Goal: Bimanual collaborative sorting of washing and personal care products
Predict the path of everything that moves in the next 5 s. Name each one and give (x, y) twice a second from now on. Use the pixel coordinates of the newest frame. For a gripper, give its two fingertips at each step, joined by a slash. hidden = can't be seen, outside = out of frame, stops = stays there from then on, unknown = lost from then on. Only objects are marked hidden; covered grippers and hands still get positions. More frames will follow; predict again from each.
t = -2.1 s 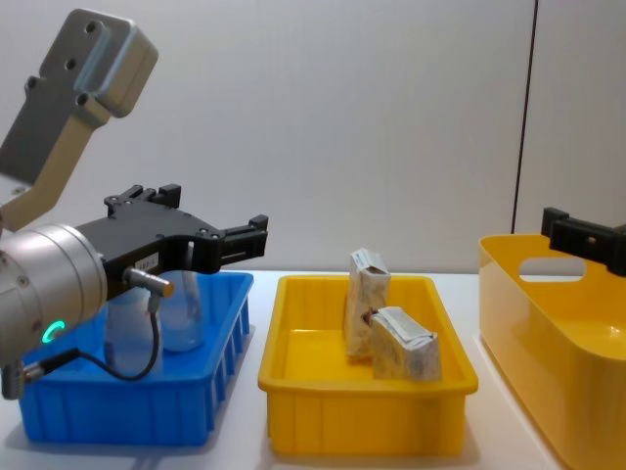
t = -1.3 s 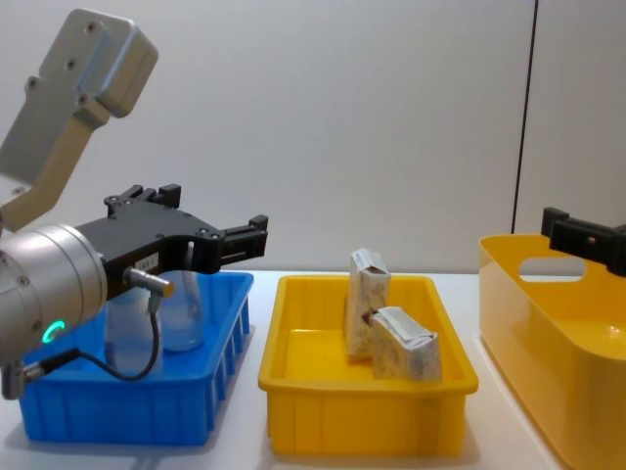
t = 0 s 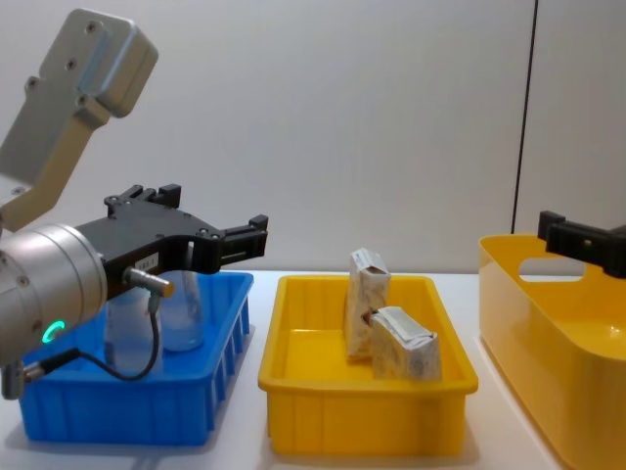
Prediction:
cream patterned carton: (405, 362) (405, 362) (405, 362) (405, 362) (405, 362) (405, 362) (409, 360) (424, 350) (446, 272) (468, 195) (576, 166)
right gripper: (546, 224)/(624, 214) (509, 237)/(595, 225) (456, 265)/(532, 255) (403, 293)/(470, 284) (384, 320)/(444, 309) (375, 341)/(431, 327) (394, 339)/(419, 331) (416, 329)/(438, 322) (444, 245)/(467, 237) (471, 161)/(496, 152) outside

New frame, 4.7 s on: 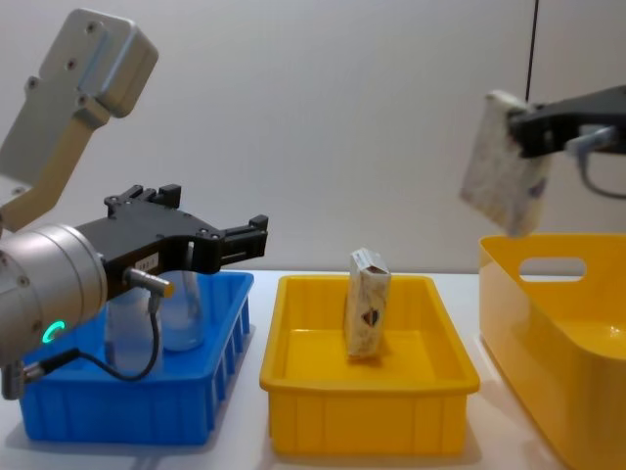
cream patterned carton: (509, 164) (620, 168) (621, 297) (623, 349) hidden hidden hidden hidden hidden hidden hidden
blue and white tube with red logo: (132, 312) (132, 312) (132, 312) (132, 312) (132, 312) (130, 311) (127, 310) (127, 302) (135, 268) (152, 207) (211, 152)
left gripper: (173, 193)/(261, 226) (173, 193)/(261, 226) (147, 196)/(237, 226) (105, 216)/(198, 240) (74, 252)/(167, 268) (86, 275)/(156, 284) (108, 285)/(151, 289) (115, 280)/(150, 285) (122, 245)/(156, 248) (139, 181)/(173, 182) (197, 125)/(229, 124)

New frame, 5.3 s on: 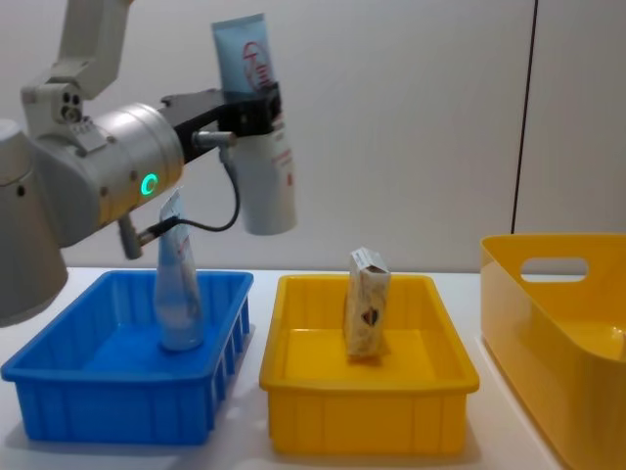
blue and white tube with red logo: (256, 127) (335, 103) (356, 99) (376, 96) (392, 93) (391, 94) (391, 95) (400, 95) (424, 91) (497, 85) (597, 83)
left gripper: (242, 100)/(274, 98) (323, 73)/(355, 70) (346, 65)/(378, 61) (369, 57)/(401, 52) (387, 51)/(420, 45) (388, 50)/(420, 45) (388, 50)/(421, 44) (383, 48)/(428, 44) (370, 44)/(444, 44) stops
right gripper: outside outside outside outside (449, 144)/(517, 122) (421, 143)/(475, 128) (393, 142)/(432, 134) (386, 139)/(417, 136) (412, 134)/(442, 132) (483, 130)/(513, 128) (582, 129)/(612, 127)

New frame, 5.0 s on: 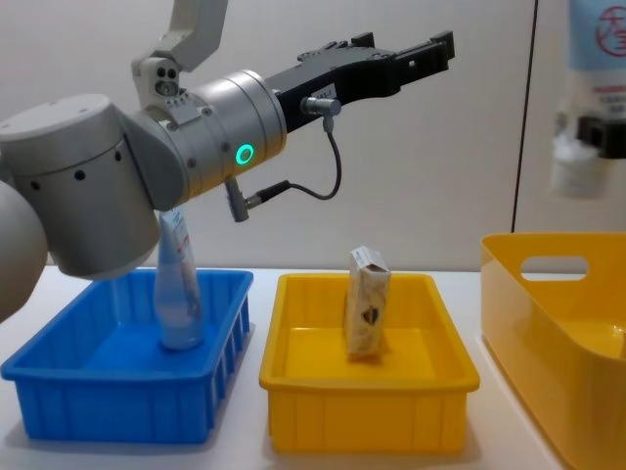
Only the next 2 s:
blue and white tube with red logo: (597, 83) (599, 309) (581, 340) stops

